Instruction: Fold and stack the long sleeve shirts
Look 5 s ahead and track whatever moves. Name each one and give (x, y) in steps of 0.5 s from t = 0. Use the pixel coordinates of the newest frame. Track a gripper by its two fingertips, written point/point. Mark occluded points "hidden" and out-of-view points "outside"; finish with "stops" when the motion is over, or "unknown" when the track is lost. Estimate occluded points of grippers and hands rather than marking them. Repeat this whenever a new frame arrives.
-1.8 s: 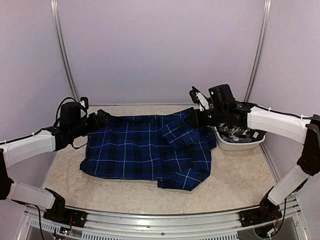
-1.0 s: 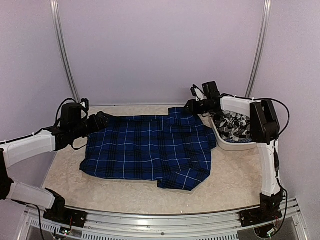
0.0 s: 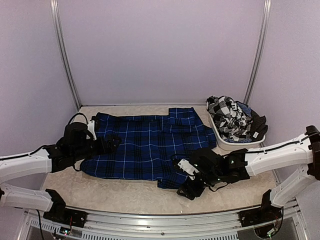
robot's left gripper: (105, 143)/(121, 140) (104, 142)/(120, 139) (112, 145)/(126, 147) (135, 164)/(144, 175) (158, 179)/(171, 192) (156, 174)/(171, 182) (169, 180)/(169, 180) (177, 187)/(177, 187) (171, 174)/(171, 174) (164, 152)/(164, 152) (163, 152)/(165, 148)
robot's right gripper: (178, 193)/(187, 181) (181, 190)/(185, 184) (181, 174)/(181, 174) (183, 156)/(183, 156) (179, 156)/(179, 156) (178, 157)/(178, 157) (179, 156)/(179, 156) (181, 158)/(185, 155) (192, 153)/(200, 148) (194, 159)/(202, 153) (177, 182)/(185, 174)

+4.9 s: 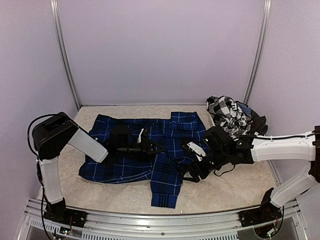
blue plaid long sleeve shirt: (149, 151) (149, 151) (149, 151) (149, 151) (151, 147) (152, 142) (153, 143) (154, 143) (154, 142) stops
robot's left gripper: (163, 152)/(165, 150) (151, 149)/(161, 143) (132, 144)/(147, 141) (110, 138)/(126, 135) (101, 129)/(116, 126) (117, 138)/(131, 141) (122, 140)/(137, 150) (116, 146)/(128, 160) (118, 153)/(127, 170) (113, 159)/(120, 171) (117, 167)/(119, 170)
robot's right gripper: (181, 178)/(189, 171) (163, 202)/(169, 190) (162, 201)/(165, 195) (171, 200)/(171, 200) (178, 157)/(178, 157) (202, 98)/(202, 98) (216, 105)/(216, 105) (218, 103)/(218, 103) (221, 101)/(221, 101) (220, 101)/(220, 101) (222, 96)/(222, 96)

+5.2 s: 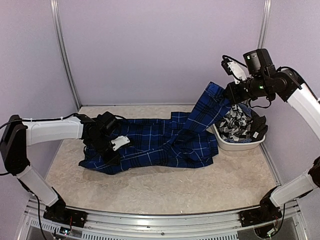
robot's left gripper: (118, 163)/(119, 164) (115, 150)/(115, 150) (114, 142)/(116, 145) (105, 138)/(113, 145) (97, 129)/(109, 139) (94, 124)/(111, 131) (96, 147)/(113, 142) (96, 152)/(112, 147) (93, 146)/(111, 143) (102, 130)/(121, 129) (140, 122)/(155, 139)
robot's right gripper: (224, 94)/(225, 94) (225, 95)/(225, 95) (224, 94)/(224, 94) (224, 92)/(224, 92) (216, 90)/(216, 90) (212, 97)/(212, 97) (208, 107)/(208, 107) (219, 83)/(219, 83) (222, 82)/(222, 82) (197, 105)/(197, 105) (178, 121)/(178, 121)

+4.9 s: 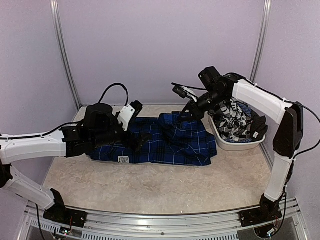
blue plaid long sleeve shirt: (151, 140) (151, 140) (151, 140) (151, 140) (152, 137) (153, 134) (152, 135) stops
robot's left gripper: (136, 121)/(152, 135) (157, 119)/(167, 143) (168, 130)/(170, 142) (167, 131)/(167, 132) (164, 90)/(164, 90) (158, 78)/(158, 78) (167, 99)/(167, 99) (155, 84)/(155, 84) (149, 80)/(149, 79) (154, 86)/(153, 84) (156, 89)/(156, 88)
robot's right gripper: (178, 120)/(178, 120) (175, 127)/(175, 127) (172, 134)/(172, 134) (173, 134)/(175, 132) (193, 104)/(199, 104) (197, 121)/(205, 120) (182, 123)/(190, 118) (181, 119)/(192, 114) (187, 141)/(199, 135) (172, 122)/(185, 113) (157, 118)/(173, 107)

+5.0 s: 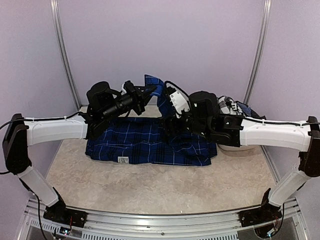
robot's left gripper: (157, 89)/(156, 88) (154, 90)/(154, 89) (140, 91)/(140, 91) (146, 101)/(146, 101) (139, 98)/(139, 98) (139, 102)/(139, 102) (140, 106)/(140, 105) (141, 105)/(141, 105) (142, 106)/(142, 106) (142, 105)/(142, 105) (139, 117)/(140, 117)
robot's right gripper: (157, 120)/(173, 109) (165, 122)/(182, 113) (189, 105)/(205, 98) (193, 109)/(208, 102) (190, 122)/(204, 113) (192, 138)/(205, 130) (194, 144)/(205, 138) (197, 149)/(199, 148) (202, 147)/(202, 147) (203, 153)/(211, 150) (205, 160)/(214, 157)

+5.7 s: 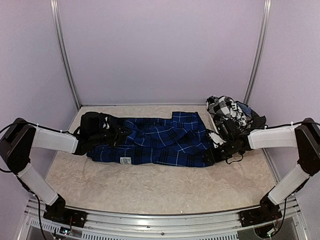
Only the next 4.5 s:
robot's left gripper: (131, 133)/(131, 132) (114, 144)/(121, 133) (99, 155)/(109, 142) (98, 157)/(108, 145) (93, 156)/(104, 144) (88, 152)/(99, 141) (99, 151)/(109, 141) (100, 157)/(112, 148) (96, 160)/(109, 151) (96, 152)/(108, 144)
robot's right gripper: (203, 161)/(211, 158) (203, 162)/(211, 159) (204, 163)/(212, 160) (206, 162)/(214, 160) (209, 162)/(218, 160) (212, 163)/(221, 161) (205, 157)/(214, 154) (203, 163)/(211, 160) (207, 163)/(216, 161) (210, 167)/(218, 165)

